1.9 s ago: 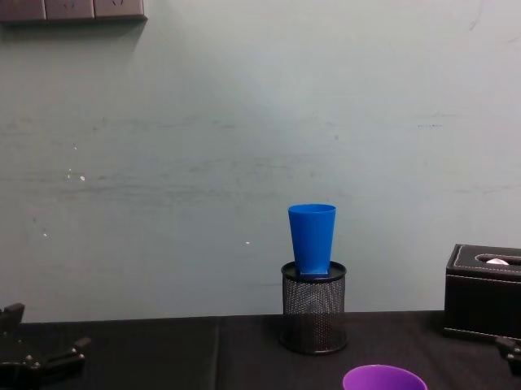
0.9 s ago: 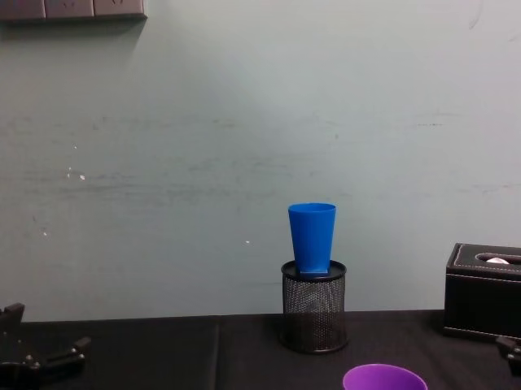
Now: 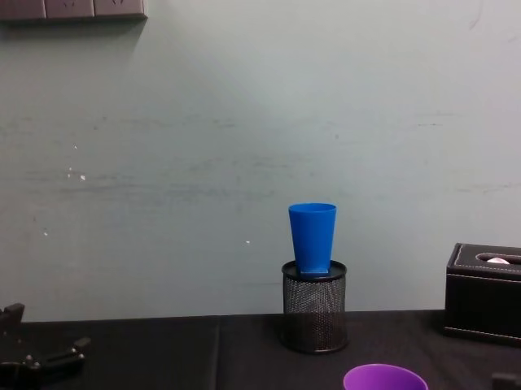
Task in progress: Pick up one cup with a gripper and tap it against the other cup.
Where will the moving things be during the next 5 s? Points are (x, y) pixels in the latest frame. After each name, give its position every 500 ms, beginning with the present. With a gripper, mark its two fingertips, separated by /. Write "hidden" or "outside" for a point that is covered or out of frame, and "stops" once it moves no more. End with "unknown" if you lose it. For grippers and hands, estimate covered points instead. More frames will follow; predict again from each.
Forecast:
purple cup: (385, 383) (385, 383) (385, 383) (385, 383) (385, 384) (384, 384) (383, 384) (383, 383) (381, 365) (379, 319) (376, 291)
robot's right gripper: outside/(492, 388) outside outside outside/(388, 388) outside/(383, 381) outside/(383, 381) outside/(378, 386) outside/(378, 387) (354, 371)/(376, 343) (351, 300)/(373, 279) (349, 270)/(369, 251)

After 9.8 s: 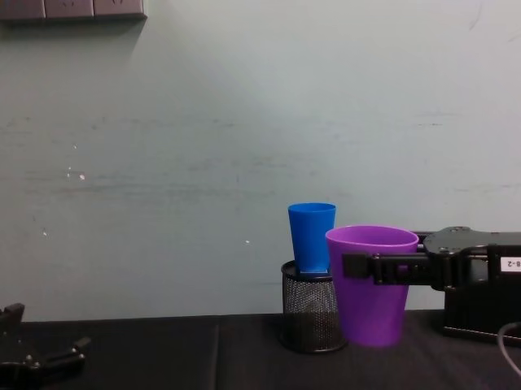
purple cup: (372, 282) (372, 282) (372, 282) (372, 282) (372, 282) (369, 285) (349, 272) (326, 253) (315, 232) (311, 218) (310, 211)
robot's right gripper: (345, 265)/(365, 247) (345, 265)/(365, 247) (345, 265)/(365, 247) (345, 265)/(365, 247) (345, 265)/(365, 247) (342, 269)/(363, 251) (325, 258)/(350, 242) (298, 236)/(329, 225) (289, 215)/(322, 207) (285, 199)/(318, 195) (285, 192)/(318, 189)

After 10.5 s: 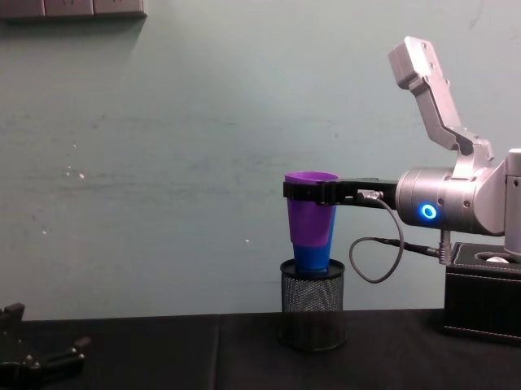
purple cup: (311, 207) (311, 207) (311, 208) (325, 222) (340, 237) (354, 251) (352, 260) (351, 270) stops
robot's right gripper: (287, 190)/(320, 187) (287, 190)/(320, 187) (287, 190)/(320, 186) (298, 193)/(330, 190) (313, 208)/(341, 200) (327, 233)/(352, 223) (323, 248)/(348, 237) stops

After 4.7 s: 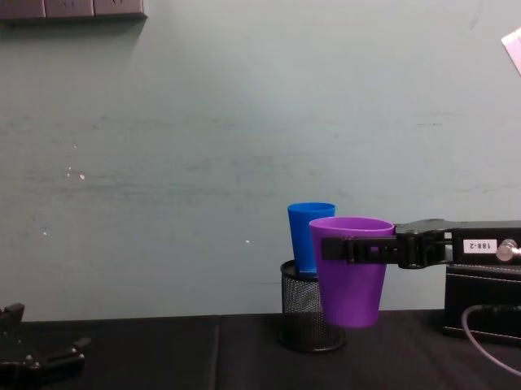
purple cup: (352, 268) (352, 268) (352, 268) (354, 271) (365, 294) (381, 345) (381, 359) (380, 374) (380, 379) stops
robot's right gripper: (324, 249)/(348, 238) (324, 249)/(348, 238) (324, 249)/(348, 238) (324, 249)/(348, 238) (341, 280)/(364, 266) (356, 345)/(376, 325) outside/(374, 365) outside/(372, 378) outside/(376, 374) (354, 339)/(379, 312) (420, 304)/(474, 294)

